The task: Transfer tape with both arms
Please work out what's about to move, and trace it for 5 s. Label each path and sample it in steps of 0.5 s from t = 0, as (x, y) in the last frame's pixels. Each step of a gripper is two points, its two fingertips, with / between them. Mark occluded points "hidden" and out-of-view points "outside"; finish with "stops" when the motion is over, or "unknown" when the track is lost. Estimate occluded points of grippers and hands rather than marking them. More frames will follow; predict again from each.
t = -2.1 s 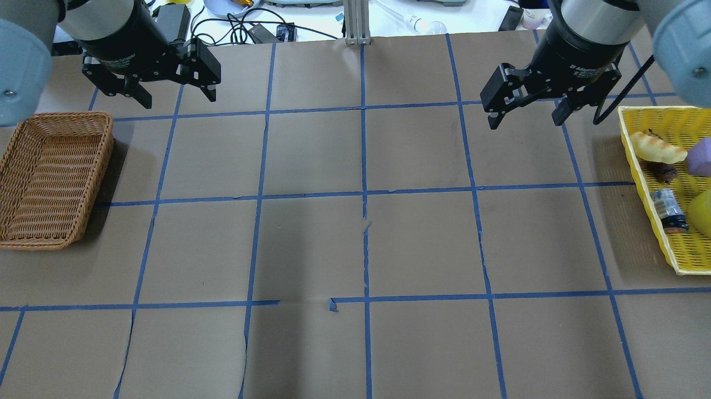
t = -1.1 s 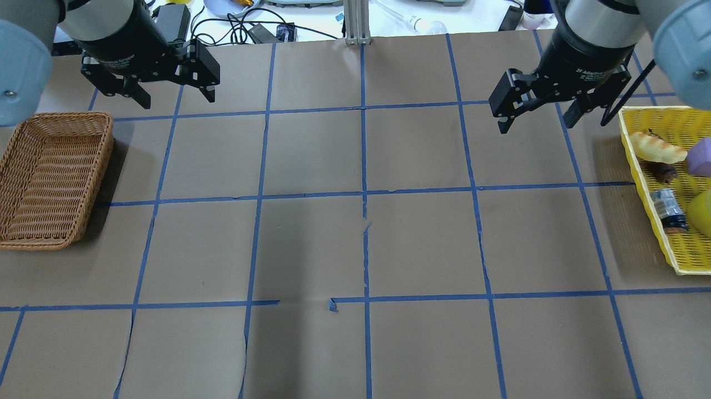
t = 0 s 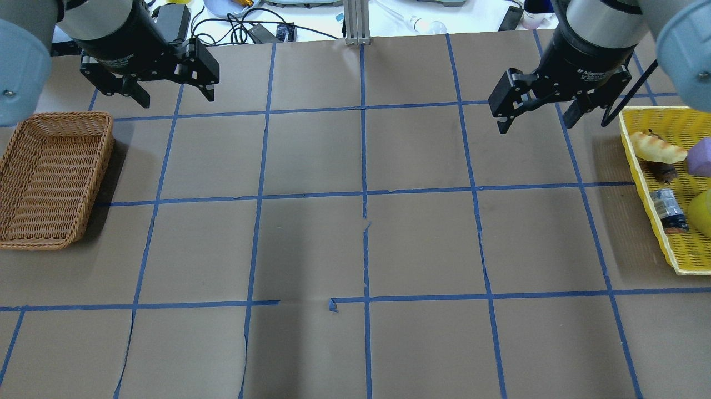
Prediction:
robot's right gripper: (503, 128)/(564, 124) (503, 129)/(564, 124) (503, 128)/(563, 123) (503, 128)/(564, 123) (538, 124)/(599, 117) (663, 108)/outside outside (703, 200)/outside (701, 230)/outside (701, 236)/outside outside

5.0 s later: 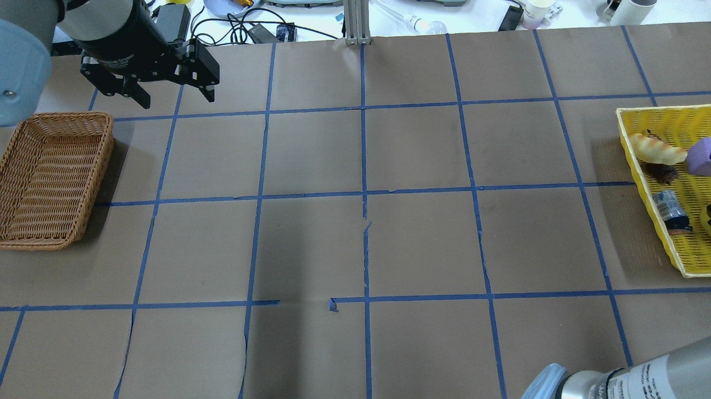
yellow tape roll: (710, 217) hidden (644, 146) (489, 145) (399, 152) (370, 161) (363, 170) stops
robot's left gripper: (152, 104)/(210, 97) (152, 104)/(210, 97) (152, 103)/(210, 97) (152, 103)/(210, 96) (152, 103)/(210, 96) (146, 103)/(205, 95) (148, 105)/(206, 97) (168, 108)/(222, 100) (237, 111)/(285, 101) (295, 128)/(337, 120) (320, 150)/(359, 144)
robot's right gripper: outside outside (613, 141)/(624, 141) (453, 133)/(463, 136) (364, 138)/(372, 142) (344, 152)/(351, 156) (338, 153)/(355, 162) (369, 118)/(408, 134) (445, 122)/(497, 124) (472, 131)/(527, 129) (475, 128)/(531, 126)

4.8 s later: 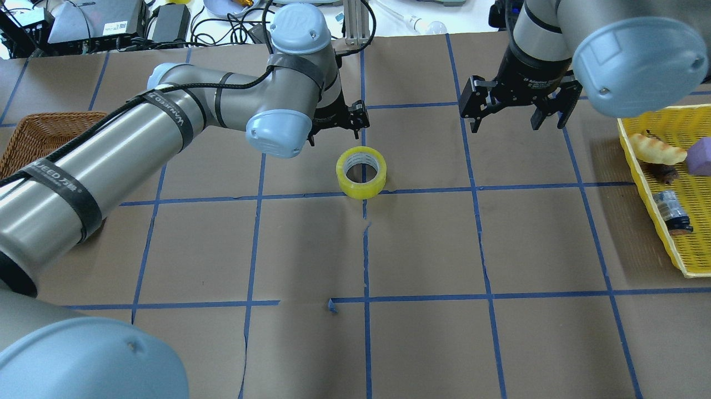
yellow tape roll: (361, 173) (361, 172) (362, 170) (352, 157) (288, 134) (199, 123) (86, 141) (45, 151) (43, 162) (56, 171) (57, 172)
robot's left gripper: (314, 141)/(355, 134) (323, 163)/(360, 160) (334, 169)/(352, 168) (329, 154)/(338, 153) (264, 124)/(273, 124) (172, 114)/(181, 115) (57, 130)/(66, 132) outside/(5, 142) (16, 146)/(23, 149) (13, 138)/(36, 145) (46, 113)/(79, 119)

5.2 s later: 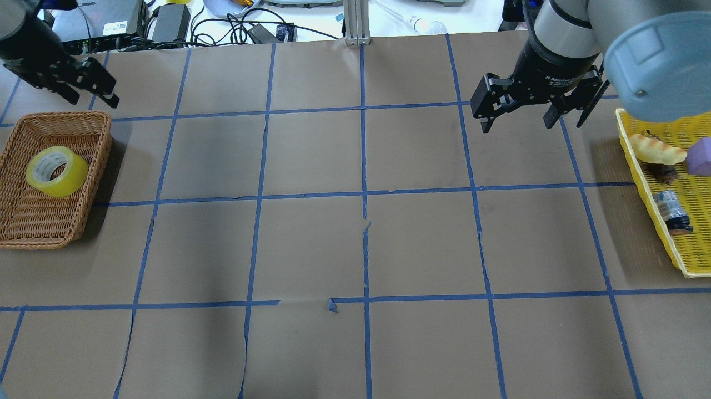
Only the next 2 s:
robot's left gripper: (77, 101)/(115, 104) (158, 109)/(202, 108) (155, 130)/(205, 129) (152, 125)/(209, 122) (148, 130)/(205, 127)

